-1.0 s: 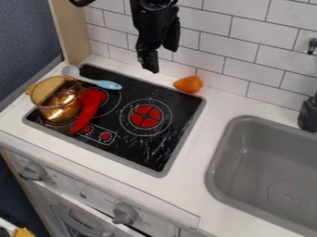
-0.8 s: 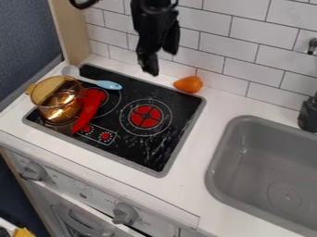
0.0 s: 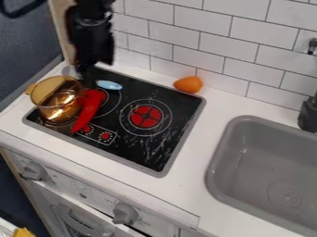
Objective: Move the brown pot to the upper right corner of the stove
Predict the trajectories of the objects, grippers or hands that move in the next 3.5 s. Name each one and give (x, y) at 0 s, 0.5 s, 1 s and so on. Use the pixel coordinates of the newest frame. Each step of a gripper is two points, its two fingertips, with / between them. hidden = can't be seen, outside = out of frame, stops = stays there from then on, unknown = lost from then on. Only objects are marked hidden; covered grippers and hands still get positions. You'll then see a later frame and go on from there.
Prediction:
brown transparent pot: (58, 99) (58, 99) (58, 99) (58, 98) (65, 89) (82, 69) (143, 72) (184, 93)
black robot gripper: (88, 84)/(109, 64) (46, 100)/(63, 76) (36, 124)/(50, 97) (41, 123)/(51, 109) (49, 115)/(57, 109) (62, 96)/(71, 91) (118, 99)/(127, 94) (161, 116)/(170, 112)

